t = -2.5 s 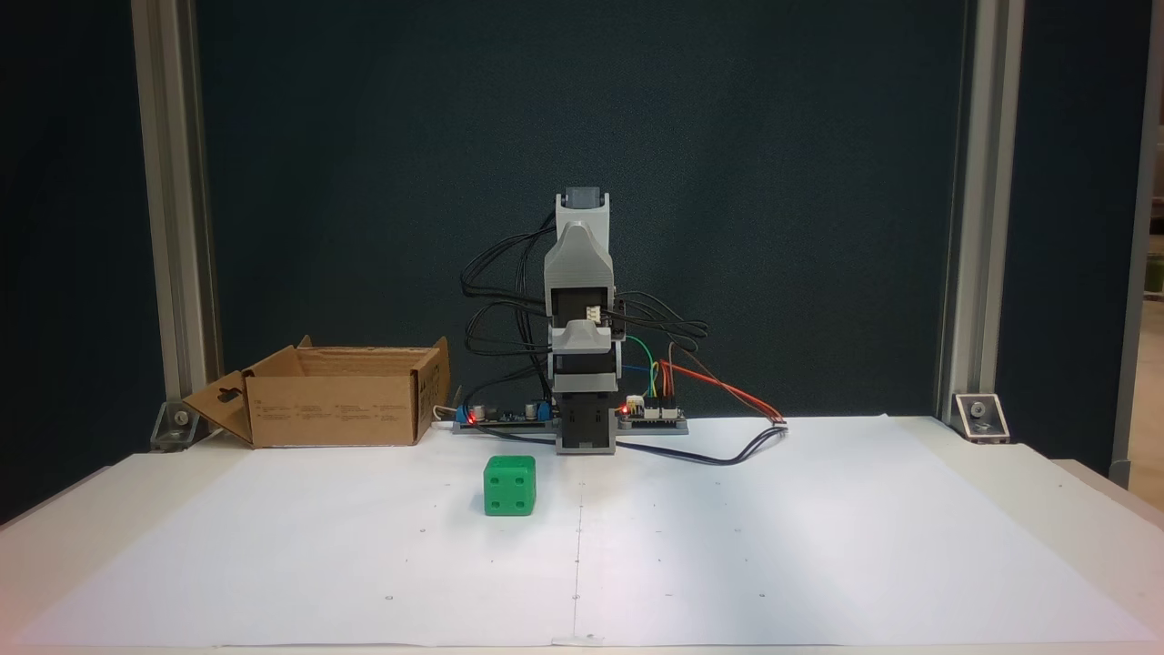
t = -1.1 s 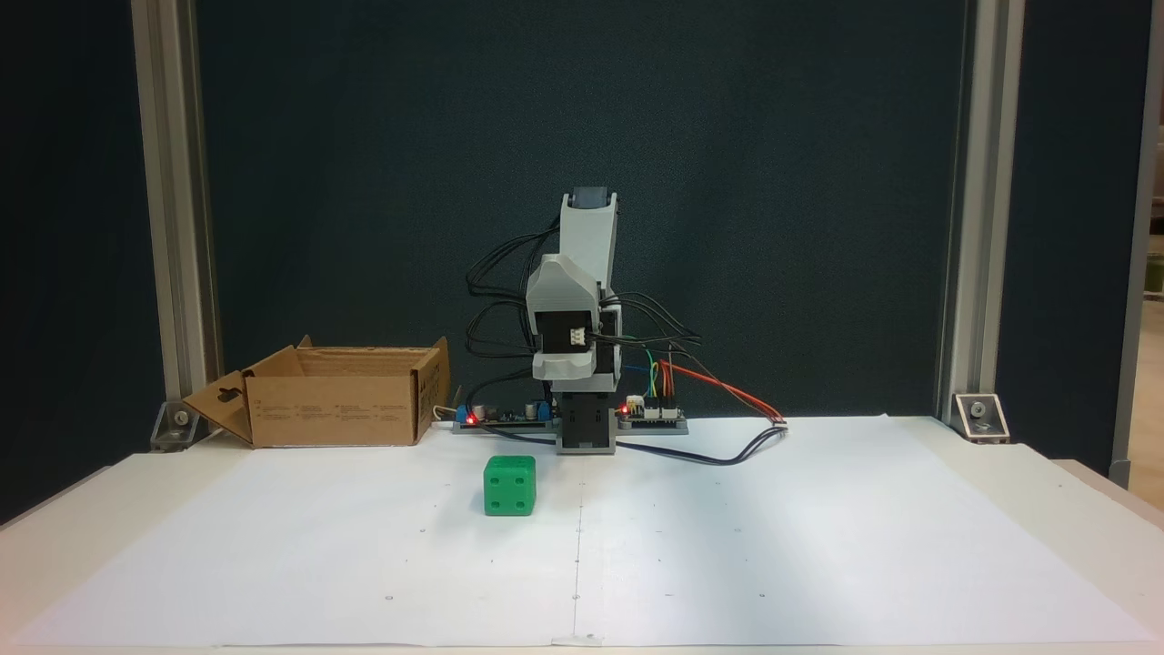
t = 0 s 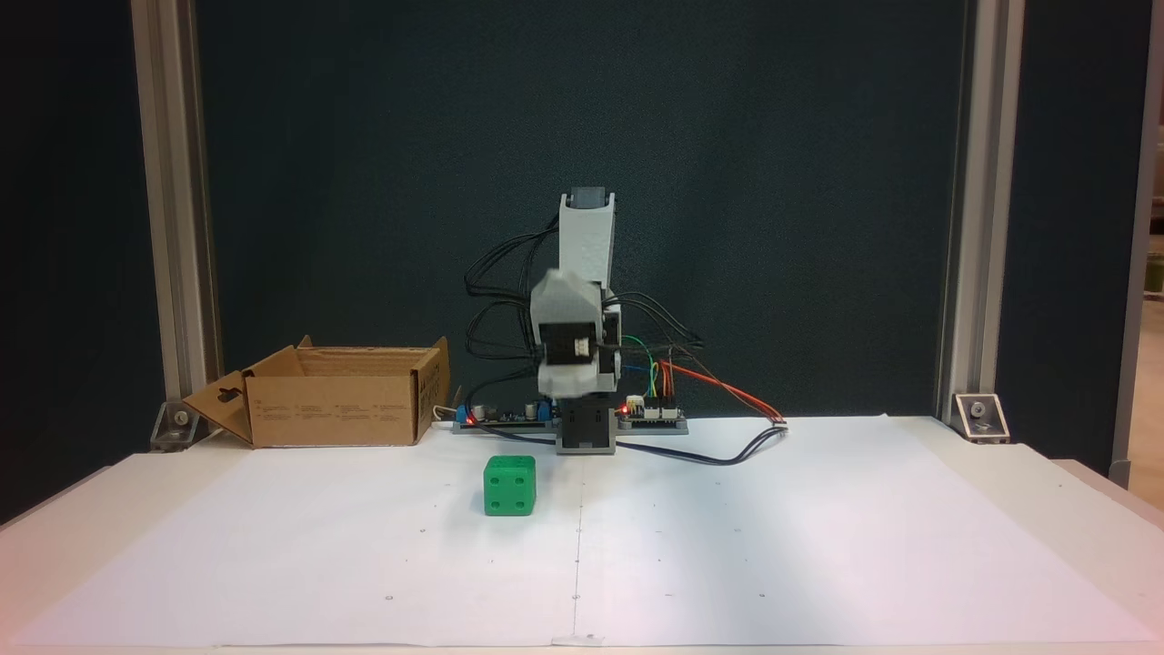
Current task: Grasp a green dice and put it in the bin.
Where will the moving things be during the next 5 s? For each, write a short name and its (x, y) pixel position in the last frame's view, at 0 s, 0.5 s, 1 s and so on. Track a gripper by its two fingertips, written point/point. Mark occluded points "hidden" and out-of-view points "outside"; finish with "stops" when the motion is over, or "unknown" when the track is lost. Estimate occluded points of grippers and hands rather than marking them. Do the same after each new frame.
grey robot gripper: (553, 275)/(555, 380) (546, 297)/(552, 370) (540, 318)/(549, 360) (533, 340)/(546, 349) (521, 365)/(532, 368) (506, 397)/(518, 391) (510, 423)/(525, 409) (506, 439)/(523, 425) (500, 469)/(519, 450) (498, 486)/(517, 465) (497, 500)/(515, 477)

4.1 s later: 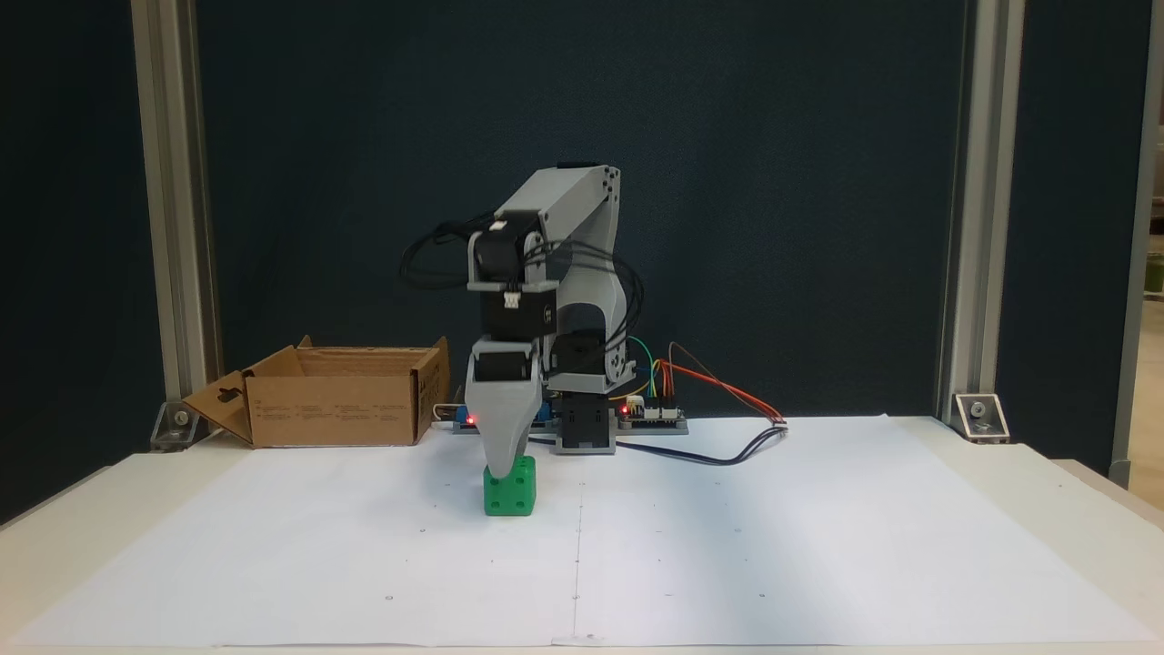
green dice: (509, 486) (509, 486) (509, 486) (509, 486) (514, 480) (503, 340) (456, 329) (401, 357) (357, 380) hidden hidden
grey robot gripper: (498, 475)/(518, 455) (498, 489)/(517, 467) (497, 503)/(515, 480) (494, 516)/(512, 492) (497, 508)/(514, 489) (481, 363)/(507, 355) (427, 342)/(468, 337) (366, 360)/(420, 355) (336, 373)/(396, 373) (432, 362)/(469, 389) (528, 352)/(542, 405)

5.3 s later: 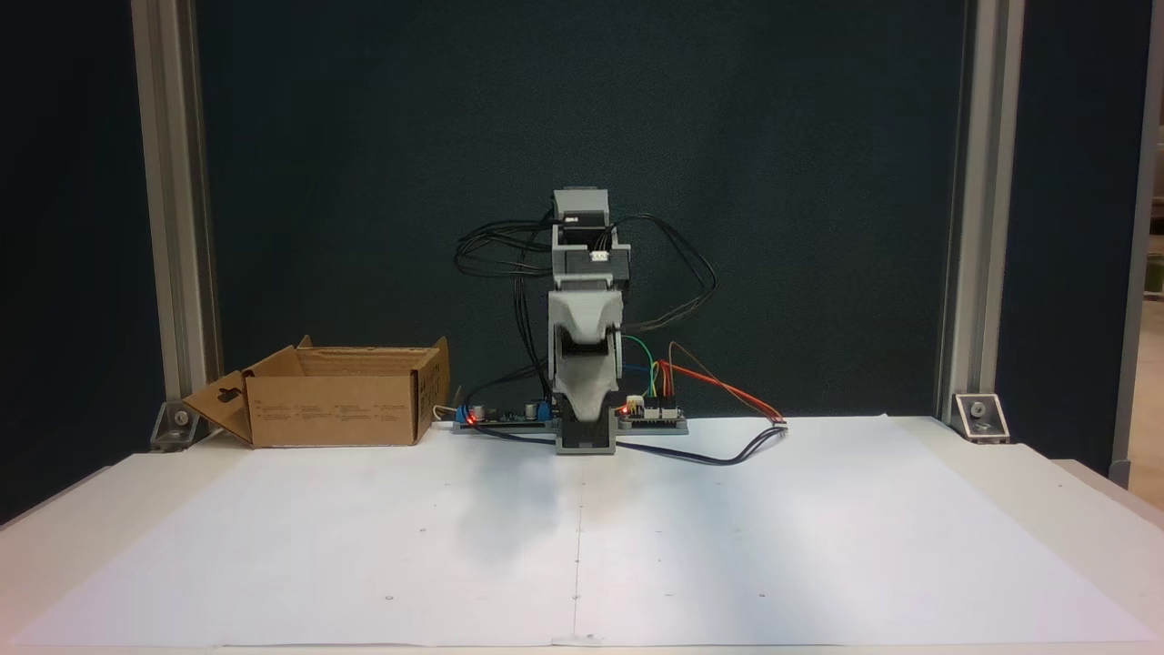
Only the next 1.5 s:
grey robot gripper: (586, 346)/(586, 415) (577, 315)/(577, 404) (567, 284)/(569, 393) (566, 238)/(565, 342)

